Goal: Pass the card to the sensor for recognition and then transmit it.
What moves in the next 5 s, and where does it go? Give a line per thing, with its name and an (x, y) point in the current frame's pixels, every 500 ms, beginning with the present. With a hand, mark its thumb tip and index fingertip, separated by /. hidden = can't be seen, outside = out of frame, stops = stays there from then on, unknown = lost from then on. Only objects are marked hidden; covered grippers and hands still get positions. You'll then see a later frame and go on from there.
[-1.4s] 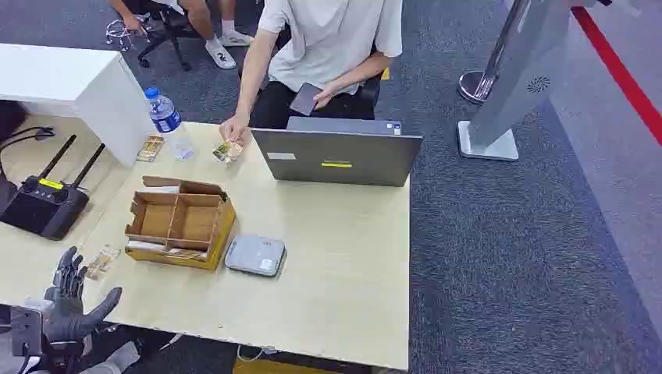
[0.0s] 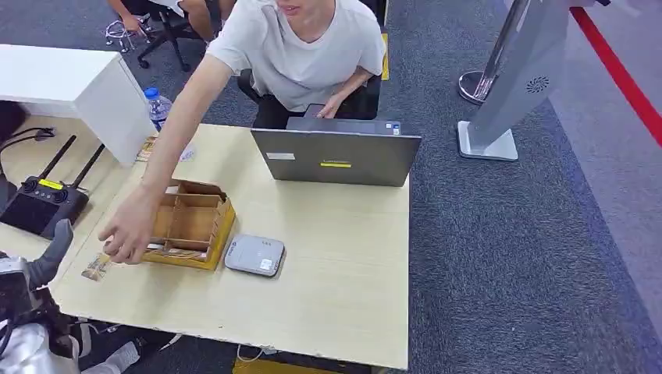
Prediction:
printed card: (99, 263) (110, 244) (120, 225) (186, 179) (230, 139) (185, 134) (140, 130) (163, 152) (230, 192) (262, 223) hidden
robot hand: (64, 221)/(0, 251) (84, 190)/(20, 181) (103, 159)/(40, 112) (110, 148)/(49, 85) (110, 147)/(59, 93) (110, 142)/(78, 107) (110, 136)/(98, 121) (152, 157)/(150, 149) (222, 195)/(224, 185) (254, 225)/(259, 215) (253, 238)/(259, 229)
human hand on the left: (142, 253)/(134, 262) (139, 236)/(130, 245) (136, 219)/(126, 228) (197, 171)/(186, 180) (253, 126)/(241, 133) (239, 114)/(225, 118) (226, 103)/(210, 104) (237, 101)/(219, 102) (265, 107)/(246, 107) (270, 117)/(249, 121) (261, 126)/(245, 131)
human hand on the right: (319, 115)/(323, 120) (317, 113)/(321, 119) (316, 110)/(319, 117) (314, 103)/(317, 112) (314, 96)/(315, 107) (315, 97)/(317, 107) (317, 98)/(318, 108) stops

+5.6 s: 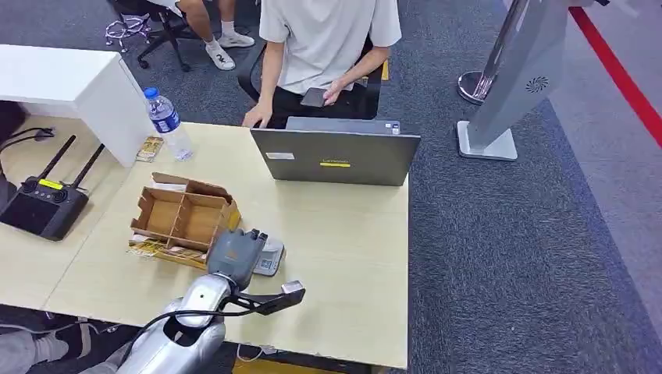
printed card: hidden (235, 126) (172, 67) (202, 109) (232, 151) (234, 153) (235, 157) stops
robot hand: (258, 246)/(264, 237) (218, 134)/(216, 125) (160, 75)/(152, 59) (182, 106)/(169, 58) (204, 136)/(185, 58) (182, 303)/(177, 234) (155, 312)/(153, 248) (157, 281)/(147, 221) (167, 264)/(157, 205) (186, 250)/(182, 189) (190, 256)/(187, 196)
human hand on the left: (262, 128)/(248, 133) (253, 98)/(253, 113) (169, 91)/(178, 114) (200, 118)/(201, 132) (231, 146)/(224, 151) (232, 147)/(224, 151) (231, 151)/(220, 157) stops

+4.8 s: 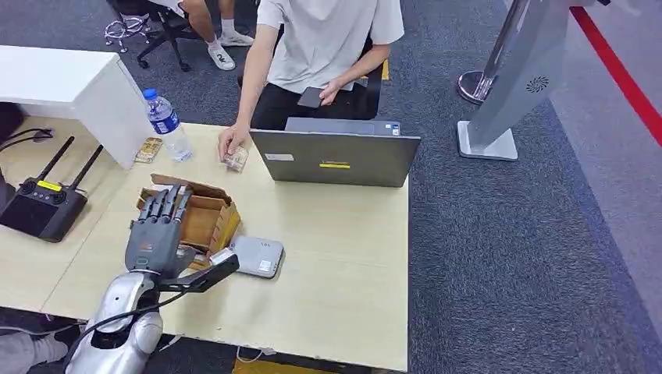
yellow printed card: hidden hidden hidden hidden hidden hidden hidden (149, 250) (144, 254) stops
printed card: (186, 254) (186, 255) (186, 255) (187, 255) (189, 249) (170, 170) (150, 85) (137, 28) hidden hidden hidden
robot hand: (192, 251)/(189, 190) (188, 262)/(184, 203) (183, 273)/(178, 215) (175, 256)/(174, 242) (177, 252)/(176, 241) (158, 173)/(155, 161) (137, 89)/(132, 75) (123, 33)/(117, 19) outside outside outside
human hand on the left: (232, 152)/(222, 160) (232, 152)/(223, 160) (232, 152)/(223, 160) (232, 152)/(223, 161) (238, 150)/(232, 155) (200, 113)/(199, 128) (159, 74)/(162, 99) (148, 58)/(151, 87) (193, 88)/(191, 108) (238, 119)/(231, 129) (267, 120)/(258, 125)

